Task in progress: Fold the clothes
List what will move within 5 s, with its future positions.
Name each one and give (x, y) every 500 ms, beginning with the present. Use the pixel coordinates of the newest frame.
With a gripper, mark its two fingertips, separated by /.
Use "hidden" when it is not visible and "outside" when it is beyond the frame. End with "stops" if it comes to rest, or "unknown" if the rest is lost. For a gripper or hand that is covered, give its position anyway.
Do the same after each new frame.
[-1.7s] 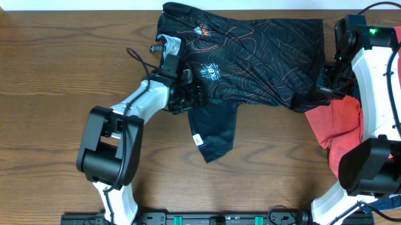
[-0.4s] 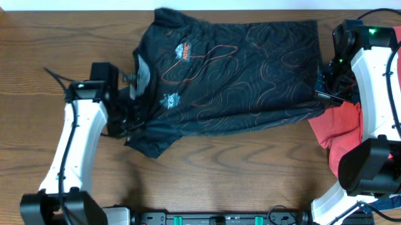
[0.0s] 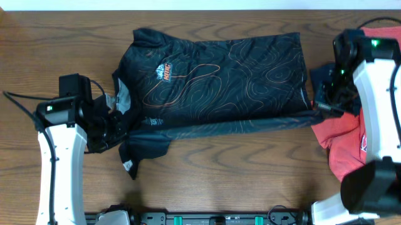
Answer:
robot's left gripper: (126, 138)/(127, 138) (122, 117)/(123, 117) (131, 89)/(132, 88) (121, 111)/(135, 104) (111, 116)/(125, 110) (114, 130)/(116, 129) (102, 129)/(111, 123) (114, 123)/(128, 116) (133, 129)/(133, 129) (122, 102)/(123, 101) (114, 113)/(124, 106)
robot's right gripper: (324, 117)/(324, 117) (315, 100)/(315, 100) (304, 81)/(304, 81) (298, 88)/(310, 93) (297, 108)/(305, 111) (309, 121)/(309, 121) (312, 123)/(312, 123) stops

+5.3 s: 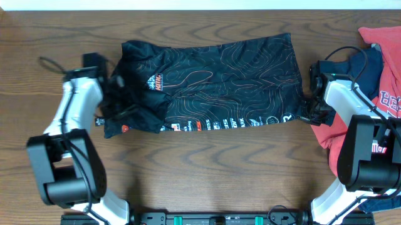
black patterned T-shirt: (206, 87) (206, 87) (206, 87) (206, 87) (206, 87) (206, 87) (206, 87) (206, 87) (204, 103) (204, 111) (204, 114)
robot's left gripper: (130, 116)/(141, 110) (150, 111)/(163, 111) (154, 116)/(167, 117) (160, 117)/(162, 118) (159, 92)/(168, 93) (121, 109)/(135, 106) (106, 129)/(119, 119) (121, 120)/(124, 118) (117, 144)/(118, 143) (107, 150)/(114, 145) (96, 85)/(118, 72)
robot's right gripper: (312, 122)/(312, 122) (311, 122)/(311, 122) (311, 122)/(311, 122) (311, 122)/(311, 122) (311, 122)/(311, 122) (305, 114)/(310, 116) (296, 109)/(306, 112) (297, 109)/(300, 110) (305, 131)/(305, 131) (307, 130)/(313, 132) (296, 88)/(315, 94)

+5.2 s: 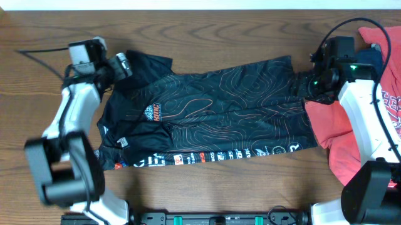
black patterned T-shirt: (204, 114) (204, 114) (204, 114) (204, 114) (204, 114) (204, 114) (205, 116) (206, 124) (206, 129) (206, 134) (206, 134)
robot's left gripper: (108, 71)/(130, 62) (118, 59)/(137, 51) (134, 59)/(135, 59) (131, 58)/(132, 57) (133, 67)/(133, 66) (133, 68)/(134, 68) (132, 72)/(132, 72) (119, 93)/(119, 93) (113, 122)/(114, 121) (109, 135)/(110, 134) (112, 124)/(113, 124)
robot's right gripper: (290, 89)/(309, 93) (282, 88)/(301, 92) (281, 79)/(298, 82) (277, 72)/(292, 75) (276, 53)/(291, 57) (278, 53)/(290, 57) (288, 60)/(288, 60) (306, 81)/(306, 81) (312, 108)/(312, 108) (312, 116)/(314, 116) (311, 124)/(319, 125)

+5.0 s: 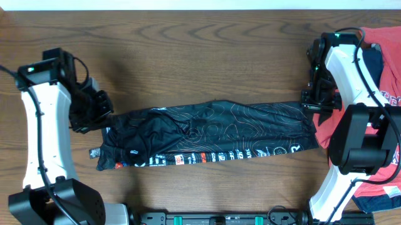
black patterned T-shirt: (206, 134) (206, 134) (206, 134) (206, 133) (208, 131) (194, 132) (188, 134) (184, 135) stops
robot's left gripper: (112, 124)/(113, 124) (128, 121)/(131, 120) (136, 126)/(140, 125) (136, 125)/(140, 124) (133, 126)/(137, 125) (132, 127)/(138, 125) (131, 127)/(138, 125) (131, 127)/(138, 125) (124, 128)/(144, 123) (118, 140)/(144, 133) (127, 146)/(145, 141)
robot's right gripper: (311, 124)/(319, 125) (299, 126)/(314, 128) (296, 127)/(313, 130) (297, 127)/(307, 128) (309, 118)/(309, 118) (267, 103)/(267, 103) (218, 120)/(218, 120) (208, 126)/(217, 121) (219, 121)/(230, 117) (239, 115)/(253, 113) (240, 115)/(254, 113)

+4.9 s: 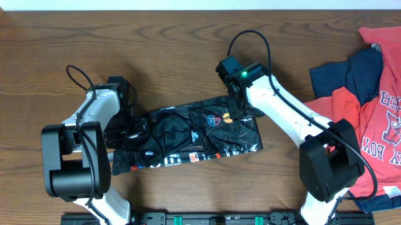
black patterned T-shirt: (184, 135) (178, 133) (157, 131) (173, 132) (181, 133) (182, 134) (182, 134) (182, 134) (182, 134) (187, 133) (194, 133)
robot's left gripper: (122, 147)/(145, 141) (133, 141)/(135, 140) (104, 124)/(105, 123) (167, 121)/(167, 121) (191, 126)/(197, 126) (152, 103)/(158, 100) (132, 106)/(142, 100) (132, 114)/(143, 107) stops
robot's right gripper: (240, 115)/(254, 113) (251, 111)/(264, 110) (278, 101)/(292, 103) (281, 100)/(296, 102) (277, 99)/(296, 100) (229, 98)/(246, 93) (173, 132)/(187, 118) (169, 141)/(177, 131) (188, 138)/(188, 138) (231, 135)/(232, 135) (218, 122)/(234, 120)

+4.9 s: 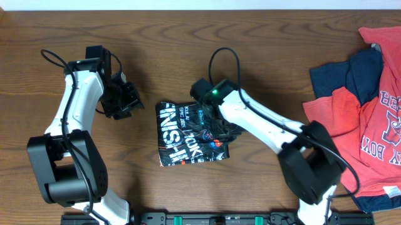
black patterned T-shirt: (194, 133) (194, 133) (201, 131) (207, 130) (204, 128) (188, 117) (141, 97) (82, 77) stops
robot's left gripper: (132, 114)/(143, 108) (132, 114)/(143, 108) (132, 114)/(143, 107) (151, 98)/(172, 92) (165, 111)/(185, 105) (183, 110)/(183, 110) (98, 67)/(98, 66) (35, 114)/(45, 87) (88, 85)/(103, 65) (146, 115)/(173, 110) (136, 130)/(167, 127)
robot's right gripper: (231, 131)/(235, 130) (201, 113)/(217, 109) (239, 116)/(243, 116) (247, 117)/(254, 117) (273, 96)/(283, 98) (282, 94)/(293, 97) (282, 94)/(293, 97) (282, 94)/(293, 97) (271, 80)/(289, 86) (272, 85)/(299, 91) (280, 100)/(306, 106)

